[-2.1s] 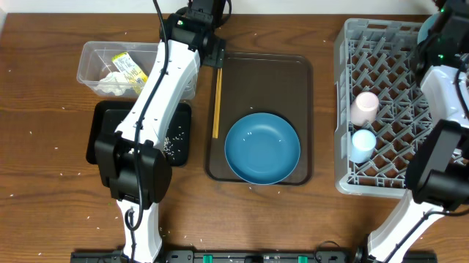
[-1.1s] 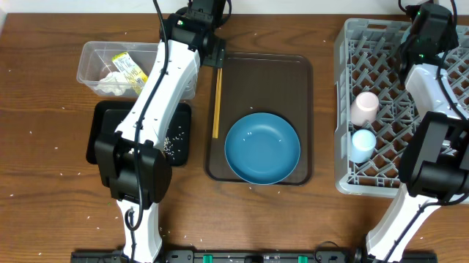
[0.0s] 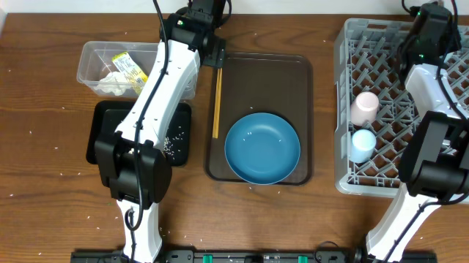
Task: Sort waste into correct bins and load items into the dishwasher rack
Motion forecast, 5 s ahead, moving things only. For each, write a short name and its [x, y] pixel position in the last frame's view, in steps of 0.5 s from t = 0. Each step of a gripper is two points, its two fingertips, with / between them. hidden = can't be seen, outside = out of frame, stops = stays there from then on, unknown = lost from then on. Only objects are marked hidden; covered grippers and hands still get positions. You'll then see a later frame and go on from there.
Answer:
light blue bowl: [434, 44] [436, 46] [427, 44] [430, 47] [432, 48] [432, 51] [421, 52] [410, 56] [390, 43] [378, 52] [376, 53]
robot's right gripper: [459, 33]/[459, 33] [454, 33]/[454, 33] [443, 29]/[443, 29] [448, 30]/[448, 30] [452, 31]/[452, 31] [451, 34]/[451, 34] [437, 32]/[439, 31] [403, 36]/[433, 18] [379, 24]/[406, 7] [379, 27]/[408, 14] [358, 48]/[388, 36]

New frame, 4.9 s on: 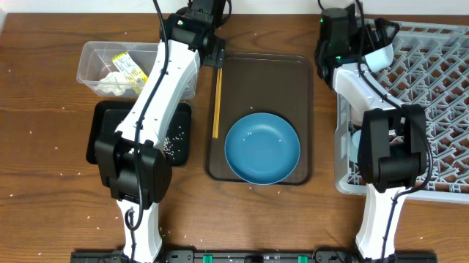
blue plate: [262, 148] [262, 148] [262, 148] [262, 148] [256, 150] [269, 114] [347, 50] [424, 16] hidden hidden hidden
robot's right gripper: [366, 42]/[395, 29] [328, 45]/[368, 36] [283, 112]/[307, 106] [281, 140]/[295, 138] [280, 145]/[280, 145] [289, 114]/[289, 114] [407, 43]/[407, 43] outside outside outside outside

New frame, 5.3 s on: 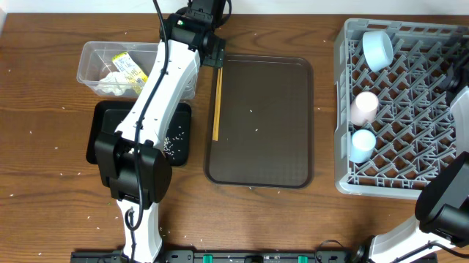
robot's left gripper: [171, 46]/[207, 54] [171, 46]/[207, 54] [171, 46]/[207, 54] [171, 46]/[207, 54] [171, 46]/[207, 54] [171, 46]/[207, 54] [163, 44]/[199, 54] [154, 44]/[191, 53] stops
robot's right gripper: outside outside [460, 51]/outside [424, 38]/[467, 35] [320, 55]/[358, 45] [267, 66]/[297, 62] [225, 90]/[248, 90] [215, 94]/[239, 92] [220, 99]/[242, 98] [218, 102]/[239, 101] [221, 104]/[238, 103]

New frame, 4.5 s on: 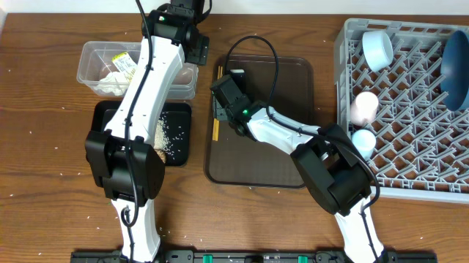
wooden chopstick: [219, 104] [223, 104] [224, 103] [227, 103] [255, 105] [315, 109] [374, 114] [410, 120] [407, 128] [399, 133] [394, 137]
robot's right gripper: [218, 102]/[239, 101] [221, 104]/[238, 103] [219, 104]/[229, 103] [226, 103]/[226, 103] [239, 96]/[239, 96] [324, 66]/[324, 66] [401, 104]/[401, 104] [411, 123]/[411, 123] [411, 123]/[411, 123] [405, 107]/[425, 111] [375, 86]/[396, 91]

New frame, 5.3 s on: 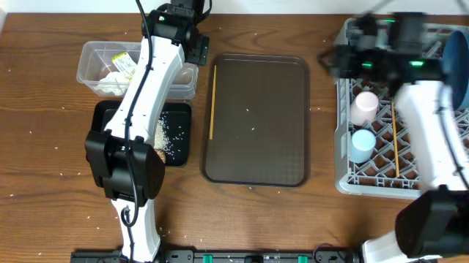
wooden chopstick: [213, 102] [213, 102] [213, 102] [212, 102] [210, 103] [210, 103] [211, 103] [215, 104] [221, 106] [240, 100] [296, 88]
robot's right gripper: [316, 58]/[334, 59] [226, 83]/[239, 80] [214, 102]/[227, 99] [216, 104]/[229, 101] [212, 109]/[227, 104] [210, 108]/[225, 103] [207, 106]/[224, 101] [219, 110]/[219, 110] [220, 112]/[220, 112] [242, 105]/[242, 105] [279, 80]/[279, 80]

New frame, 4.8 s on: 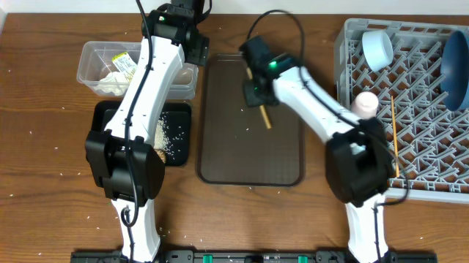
wooden chopstick: [256, 92] [354, 83] [424, 88] [417, 105] [406, 114] [397, 124] [394, 129] stops
robot's right gripper: [260, 97]/[260, 97] [347, 72]/[347, 72] [430, 93]/[430, 93] [419, 108]/[419, 108] [405, 119]/[405, 119] [391, 118]/[416, 119] [325, 98]/[362, 86] [307, 132]/[344, 111] [320, 124]/[362, 103] [328, 156]/[369, 143] [325, 156]/[364, 144]

